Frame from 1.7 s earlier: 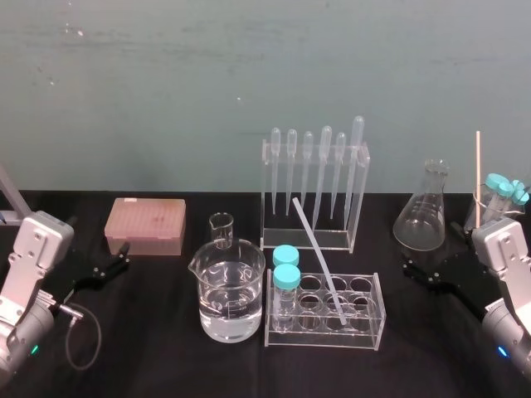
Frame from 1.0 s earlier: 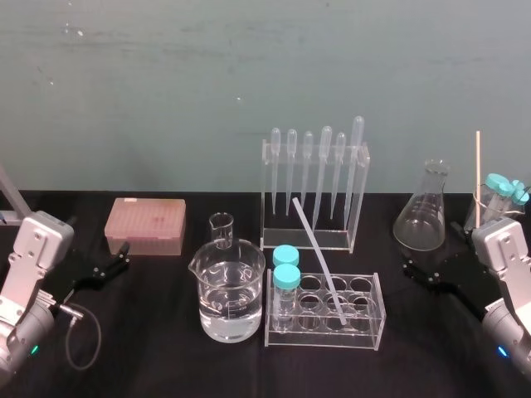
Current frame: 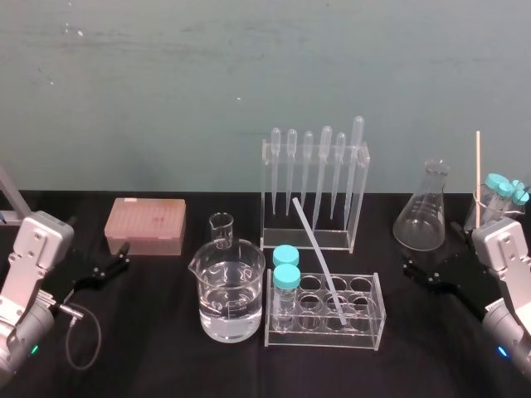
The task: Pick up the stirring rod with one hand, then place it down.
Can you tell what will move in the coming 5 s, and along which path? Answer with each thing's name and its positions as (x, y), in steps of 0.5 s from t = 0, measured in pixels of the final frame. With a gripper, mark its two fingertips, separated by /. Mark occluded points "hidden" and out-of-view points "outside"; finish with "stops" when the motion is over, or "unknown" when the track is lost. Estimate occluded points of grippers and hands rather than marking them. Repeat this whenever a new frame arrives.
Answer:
translucent white stirring rod: (321, 261) (321, 261) (321, 261) (321, 261) (321, 261) (321, 261) (321, 261) (327, 248) (332, 236) (338, 219) (342, 187)
robot's right gripper: (403, 248)/(448, 225) (379, 242)/(420, 222) (307, 237)/(341, 210) (281, 227)/(316, 203) (279, 229)/(314, 207) (281, 227)/(312, 208) (290, 222)/(305, 213) (298, 219)/(301, 217) (303, 199)/(307, 196) (331, 165)/(335, 163) (340, 100)/(344, 97)

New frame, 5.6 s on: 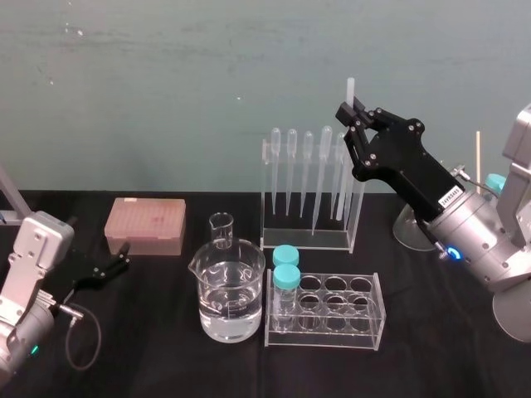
translucent white stirring rod: (347, 149) (346, 154) (345, 159) (343, 163) (342, 166) (340, 167) (337, 179) (339, 208) (334, 218) (336, 225) (337, 234)
robot's right gripper: (341, 105)/(345, 102) (340, 111)/(344, 108) (337, 115)/(341, 113) (335, 120)/(339, 117) (333, 123)/(337, 121) (332, 124)/(335, 122) (331, 128)/(334, 125) (332, 169)/(336, 166) (324, 180)/(327, 177) (328, 186)/(331, 184) (328, 198)/(331, 196)

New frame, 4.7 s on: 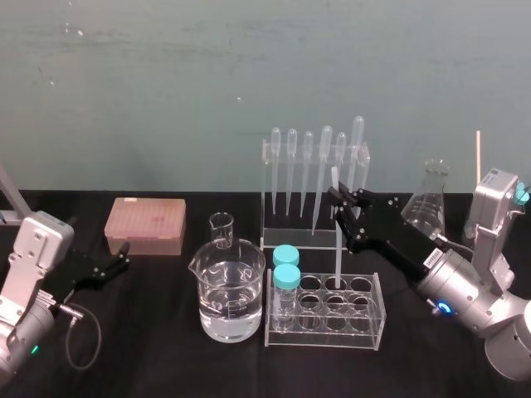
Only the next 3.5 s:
translucent white stirring rod: (338, 227) (336, 239) (329, 250) (328, 254) (325, 256) stops
robot's right gripper: (328, 189)/(331, 187) (327, 201)/(330, 198) (319, 211)/(322, 209) (316, 219)/(320, 216) (310, 220)/(322, 211) (301, 226)/(329, 204) (314, 247)/(349, 220) (390, 226)/(436, 211)

